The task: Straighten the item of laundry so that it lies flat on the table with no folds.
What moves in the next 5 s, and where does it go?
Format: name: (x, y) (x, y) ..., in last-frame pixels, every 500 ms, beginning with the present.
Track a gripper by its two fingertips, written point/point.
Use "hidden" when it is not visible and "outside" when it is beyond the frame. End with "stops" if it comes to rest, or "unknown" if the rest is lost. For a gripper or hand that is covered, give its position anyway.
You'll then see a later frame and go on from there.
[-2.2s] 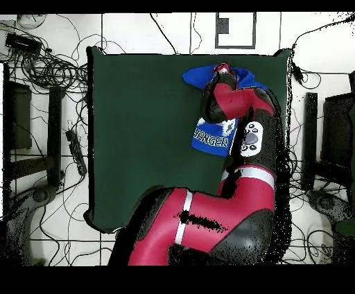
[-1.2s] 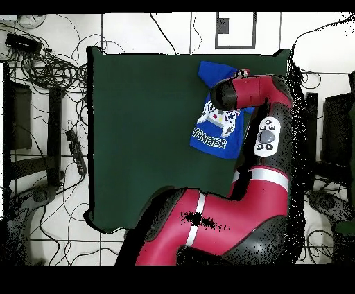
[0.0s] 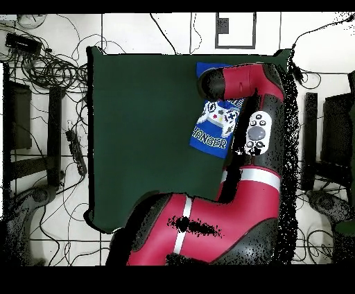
gripper: (244, 80)/(245, 91) (231, 87)/(232, 98) (219, 92)/(219, 103) (211, 95)/(211, 106) (207, 110)/(207, 120) (202, 121)/(202, 131) (200, 123)/(200, 131) (200, 125)/(200, 125) (200, 125)/(200, 125) (212, 136)/(212, 136) (232, 133)/(232, 133)

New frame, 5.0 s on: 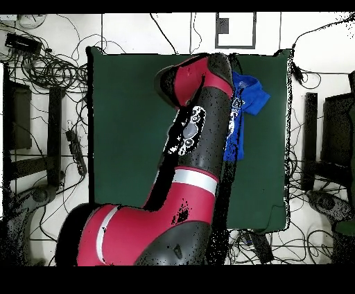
gripper: (232, 133)/(232, 133) (249, 118)/(249, 118) (243, 103)/(243, 103) (228, 96)/(228, 108) (224, 100)/(224, 111) (217, 102)/(217, 113) (204, 105)/(204, 115) (202, 118)/(203, 128) (207, 133)/(208, 143) (216, 148)/(216, 157) (229, 145)/(230, 155)

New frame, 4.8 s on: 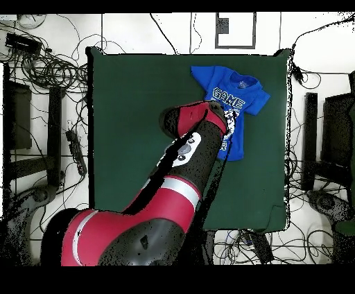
blue printed T-shirt: (227, 109) (227, 109) (227, 110) (229, 118) (232, 129) (232, 132) (231, 141) (231, 149) (233, 150) (235, 160) (237, 161)
gripper: (222, 148)/(222, 158) (234, 143)/(235, 152) (240, 145)/(242, 155) (246, 159)/(247, 168) (257, 171)/(257, 171) (252, 174)/(252, 174) (244, 185)/(244, 185) (246, 191)/(246, 191) (248, 195)/(248, 195) (252, 204)/(252, 204) (266, 199)/(266, 199)

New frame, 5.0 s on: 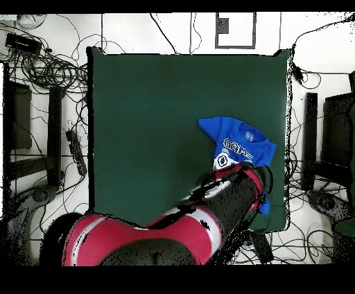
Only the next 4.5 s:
blue printed T-shirt: (237, 161) (244, 163) (256, 171) stops
gripper: (268, 197)/(268, 197) (291, 197)/(294, 206) (304, 200)/(306, 211) (291, 182)/(292, 193) (279, 166)/(281, 177) (279, 150)/(281, 161) (286, 128)/(287, 140) (274, 118)/(274, 129) (257, 127)/(257, 138) (247, 134)/(247, 144)

